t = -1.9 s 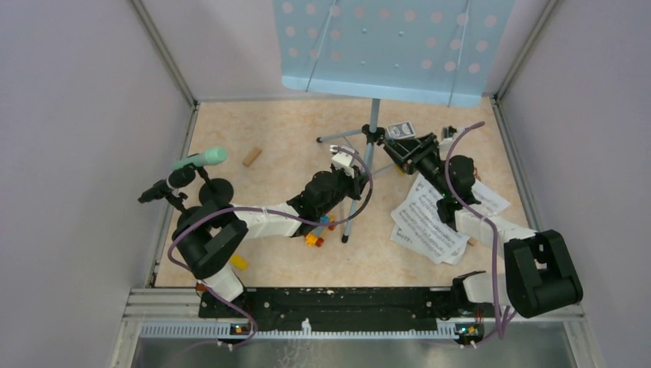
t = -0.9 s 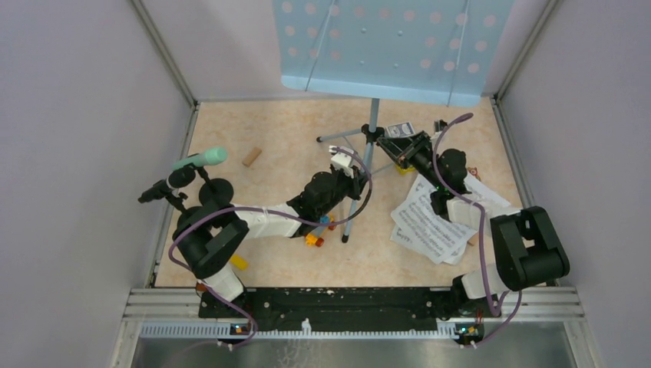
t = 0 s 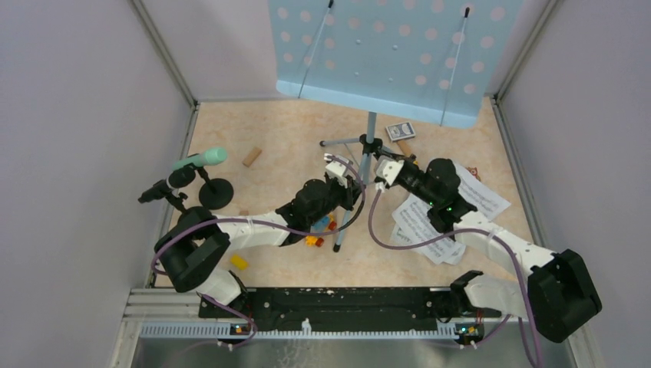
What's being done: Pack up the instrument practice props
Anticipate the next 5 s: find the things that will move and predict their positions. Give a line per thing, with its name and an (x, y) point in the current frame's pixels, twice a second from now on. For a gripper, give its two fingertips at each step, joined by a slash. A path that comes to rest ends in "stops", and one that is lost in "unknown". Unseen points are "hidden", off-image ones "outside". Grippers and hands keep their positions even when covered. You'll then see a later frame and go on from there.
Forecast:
robot's right gripper: (374, 153)/(374, 152) (370, 169)/(372, 151) (384, 176)/(405, 167) (384, 156)/(388, 164) (382, 143)/(381, 151) (376, 148)/(376, 149) (370, 148)/(371, 148) (367, 151)/(368, 151) (367, 153)/(367, 153) (373, 174)/(391, 157) (398, 162)/(407, 166)

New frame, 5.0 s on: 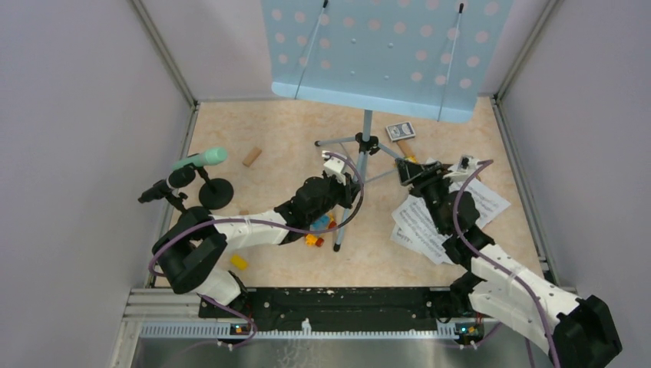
robot's right gripper: (399, 159)/(407, 163) (386, 147)/(386, 154) (376, 146)/(376, 152) (372, 148)/(372, 148) (368, 150)/(368, 150) (372, 155)/(371, 154) (387, 174)/(415, 158) (394, 164)/(407, 172) (376, 145)/(379, 155) (375, 149)/(375, 149) (373, 150)/(373, 150)

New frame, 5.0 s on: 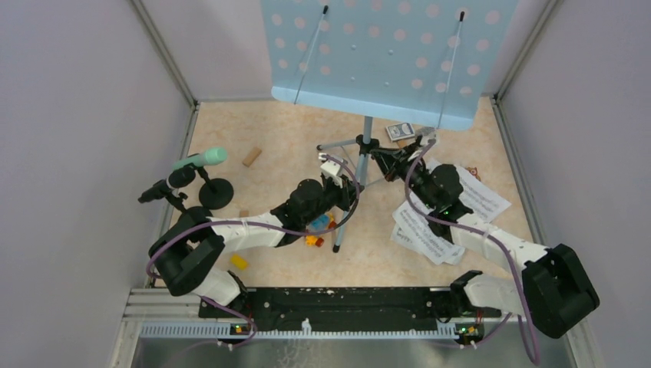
light blue music stand: (375, 96) (382, 97) (384, 98) (383, 98) (379, 97) (374, 95) (369, 92) (376, 96) (385, 103) (390, 106) (388, 98)
robot's left gripper: (361, 186)/(363, 188) (363, 188)/(365, 190) (363, 189)/(366, 191) (363, 189)/(365, 191) (362, 189)/(365, 190) (356, 179)/(359, 180) (354, 168)/(357, 170) (356, 166)/(359, 168) (358, 176)/(366, 182) (352, 186)/(359, 192) (356, 186)/(359, 189)
robot's right gripper: (372, 150)/(373, 150) (374, 156)/(374, 156) (391, 167)/(406, 155) (394, 172)/(411, 162) (387, 156)/(390, 153) (379, 150)/(380, 149) (367, 146)/(369, 144) (364, 150)/(366, 149) (369, 164)/(371, 162) (370, 163)/(372, 162) (371, 162)/(376, 159)

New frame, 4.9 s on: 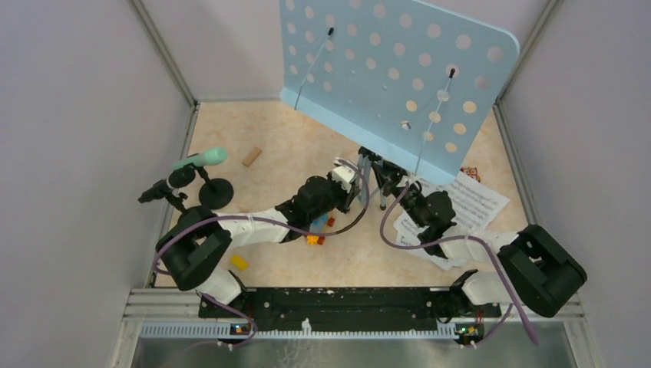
light blue music stand: (389, 99) (381, 94) (383, 95) (383, 95) (376, 92) (387, 84) (351, 99) (359, 122) (344, 144) (303, 145) (289, 154)
colourful toy block car: (318, 228) (318, 228) (318, 228) (318, 228) (318, 228) (318, 228) (317, 229) (315, 233) hidden (277, 239) (264, 239)
small wooden block: (251, 157) (251, 157) (251, 157) (251, 157) (251, 157) (251, 157) (251, 157) (251, 157) (251, 157) (234, 157) (228, 157)
robot's left gripper: (356, 186)/(358, 189) (354, 184)/(357, 186) (356, 185)/(359, 187) (356, 185)/(359, 187) (333, 183)/(356, 200) (337, 182)/(359, 199) (345, 196)/(362, 205) (346, 219)/(361, 224) (339, 231)/(354, 232) (304, 226)/(319, 223) (275, 226)/(299, 221)
robot's right gripper: (371, 161)/(374, 158) (372, 184)/(389, 171) (356, 172)/(376, 156) (346, 161)/(367, 145) (346, 152)/(356, 145) (345, 157)/(353, 155) (328, 168)/(336, 167) (337, 186)/(345, 187) (330, 200)/(338, 201) (291, 196)/(299, 197) (291, 186)/(309, 182)

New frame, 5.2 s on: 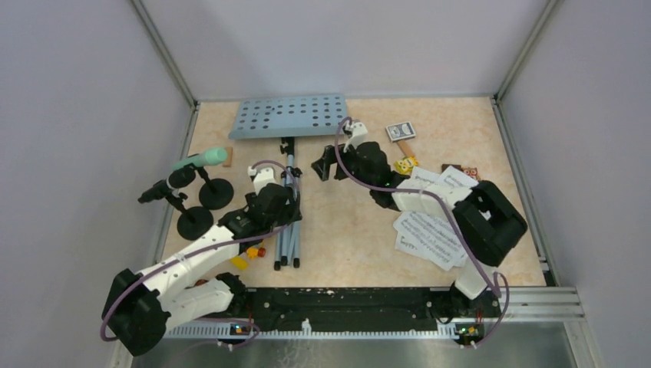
robot's left gripper: (271, 212)/(297, 207) (252, 164)/(284, 159) (209, 150)/(242, 144) (208, 154)/(242, 150) (206, 157)/(241, 153) (171, 162)/(204, 147) (175, 163)/(207, 137) (181, 79)/(218, 59) (123, 136)/(142, 104) (146, 192)/(163, 162) (152, 210)/(165, 180)
robot's right gripper: (313, 165)/(332, 159) (302, 180)/(316, 164) (239, 189)/(251, 171) (201, 187)/(215, 169) (200, 185)/(217, 168) (220, 197)/(235, 176) (275, 213)/(290, 189) (317, 227)/(332, 205) (324, 232)/(340, 213) (330, 236)/(346, 220) (332, 239)/(349, 224)

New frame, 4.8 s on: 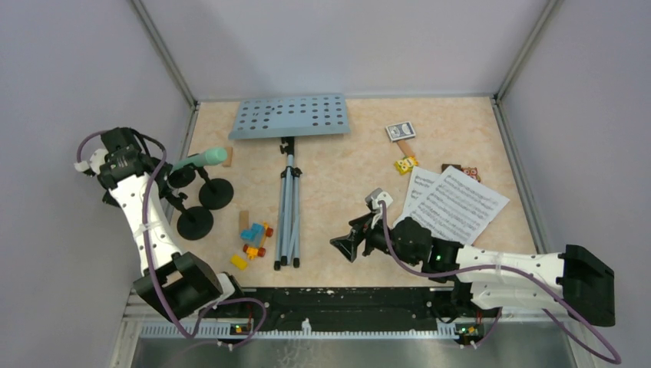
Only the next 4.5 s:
black microphone: (169, 184) (173, 186) (174, 186) (183, 184) (155, 197) (148, 200) stops
black round-base microphone stand: (188, 213) (188, 213) (183, 212) (176, 217) (165, 224) stops
robot's left gripper: (148, 209)/(163, 178) (162, 204)/(172, 179) (169, 199)/(176, 182) (152, 163)/(152, 163) (165, 178)/(165, 177) (161, 187)/(167, 171) (139, 217)/(139, 180) (148, 224)/(142, 192) (148, 222)/(143, 192) (147, 216)/(144, 203)
robot's right gripper: (332, 239)/(348, 223) (332, 240)/(349, 225) (333, 239)/(350, 225) (336, 241)/(352, 227) (338, 242)/(354, 228) (339, 243)/(354, 230) (339, 246)/(354, 232) (338, 250)/(354, 236) stops

